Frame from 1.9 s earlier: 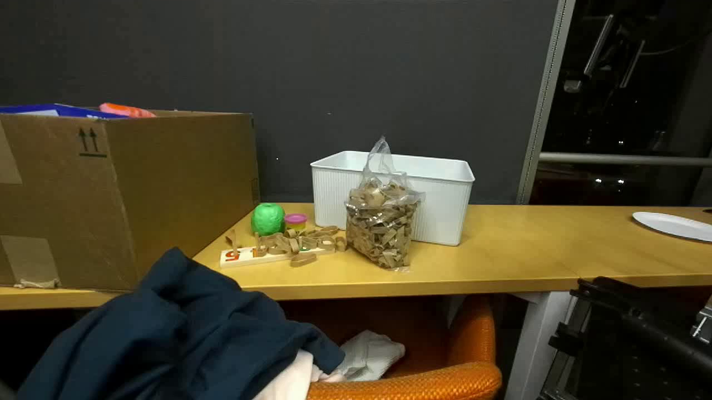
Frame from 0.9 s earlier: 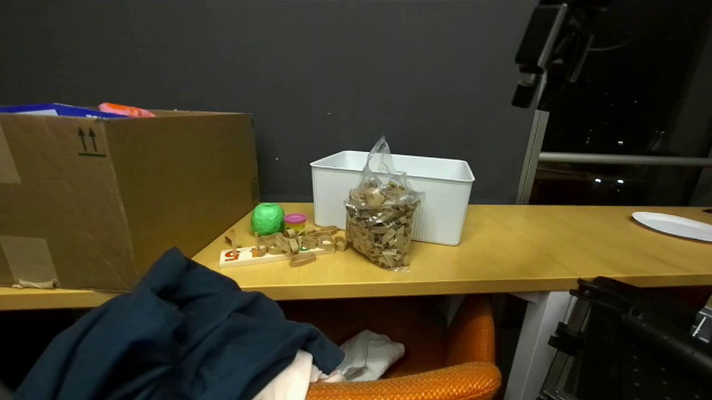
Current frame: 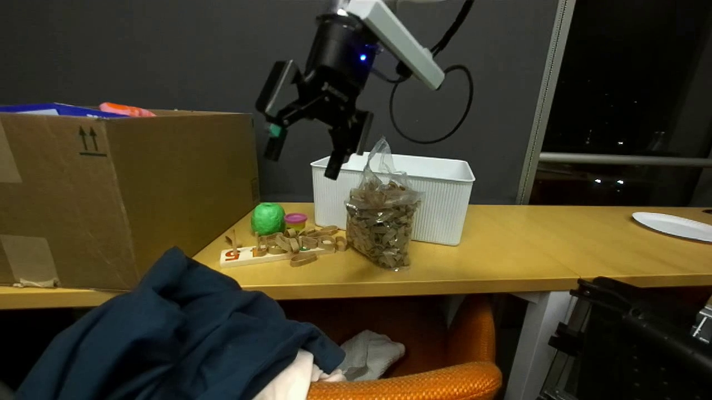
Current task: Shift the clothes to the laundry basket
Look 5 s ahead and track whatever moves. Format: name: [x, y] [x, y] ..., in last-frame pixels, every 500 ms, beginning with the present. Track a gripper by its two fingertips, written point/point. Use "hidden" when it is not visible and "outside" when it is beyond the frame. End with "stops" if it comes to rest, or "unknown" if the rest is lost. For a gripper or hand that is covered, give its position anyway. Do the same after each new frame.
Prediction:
navy blue garment: [178, 339] [178, 339] [178, 339] [178, 339] [178, 339] [177, 339] [174, 341] [171, 342] [162, 343] [149, 346] [181, 330]
pale pink garment: [289, 379] [289, 379] [289, 379] [289, 379] [289, 379] [289, 380] [288, 381] [287, 383] [284, 380] [278, 375] [314, 330]
gripper: [329, 177]/[275, 161] [292, 232]/[232, 216] [278, 273]/[210, 258] [283, 274]/[213, 259] [336, 266]/[247, 255] [341, 317]/[251, 309] [304, 328]/[213, 314] [302, 350]/[220, 338] [250, 364]/[205, 357] [234, 360]/[217, 357] [267, 275]/[249, 271]

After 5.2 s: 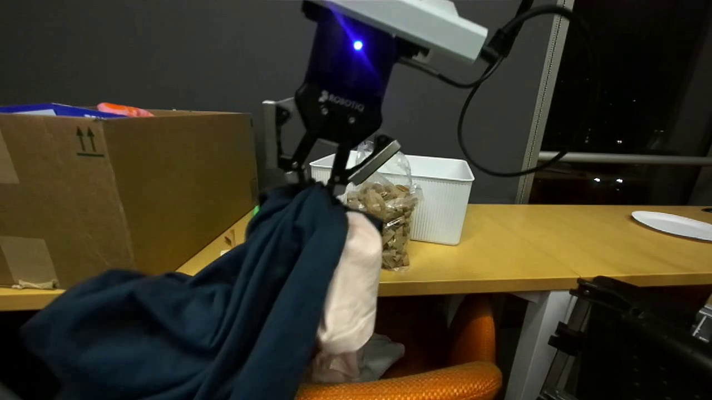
navy blue garment: [209, 317] [301, 266] [508, 169] [486, 136] [455, 143] [423, 153] [403, 169] [408, 191] stops
pale pink garment: [344, 298] [438, 214] [532, 128] [515, 102] [470, 126] [424, 155] [389, 182] [389, 198] hidden hidden hidden
gripper: [320, 214]/[305, 210] [428, 99]/[417, 96] [519, 27]/[508, 25] outside outside [412, 47]/[407, 46] [379, 125]/[374, 125] [377, 172]/[369, 173] [381, 171]/[355, 170] [398, 154]/[363, 150] [454, 152]/[413, 149]

